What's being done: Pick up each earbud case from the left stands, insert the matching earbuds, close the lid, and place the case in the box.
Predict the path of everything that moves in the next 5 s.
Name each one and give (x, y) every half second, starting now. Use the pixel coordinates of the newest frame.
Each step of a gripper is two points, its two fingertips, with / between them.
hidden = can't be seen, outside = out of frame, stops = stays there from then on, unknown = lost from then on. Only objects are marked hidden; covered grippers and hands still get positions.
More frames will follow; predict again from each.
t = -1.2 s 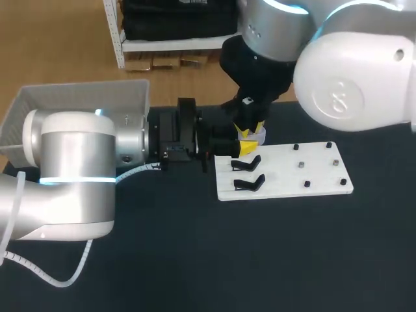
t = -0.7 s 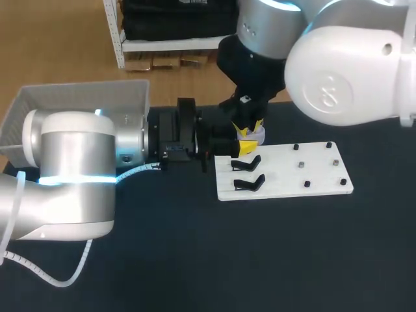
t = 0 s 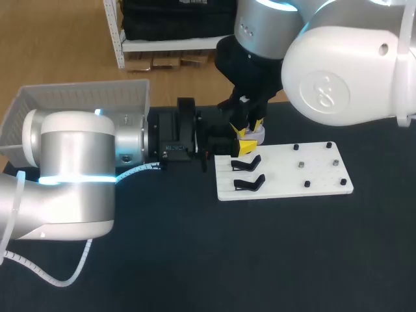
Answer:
purple earbud case: (251, 133) (252, 133) (252, 132) (252, 132) (252, 132) (252, 134) (229, 119) (160, 92) (139, 106) (119, 120) (103, 131)
robot's left gripper: (253, 134)/(255, 143) (254, 134)/(256, 143) (254, 134)/(256, 143) (254, 134)/(256, 143) (254, 134)/(256, 143) (254, 134)/(256, 143) (238, 117)/(240, 126) (146, 86)/(149, 94) (97, 95)/(100, 101) (108, 105)/(111, 111) (111, 88)/(117, 109)
robot's right gripper: (243, 134)/(252, 129) (241, 132)/(252, 126) (242, 131)/(254, 123) (242, 111)/(256, 104) (250, 110)/(265, 104) (251, 121)/(267, 115) (275, 110)/(296, 106) (282, 130)/(304, 128) (280, 149)/(307, 148) (275, 155)/(303, 155) (266, 146)/(302, 147)

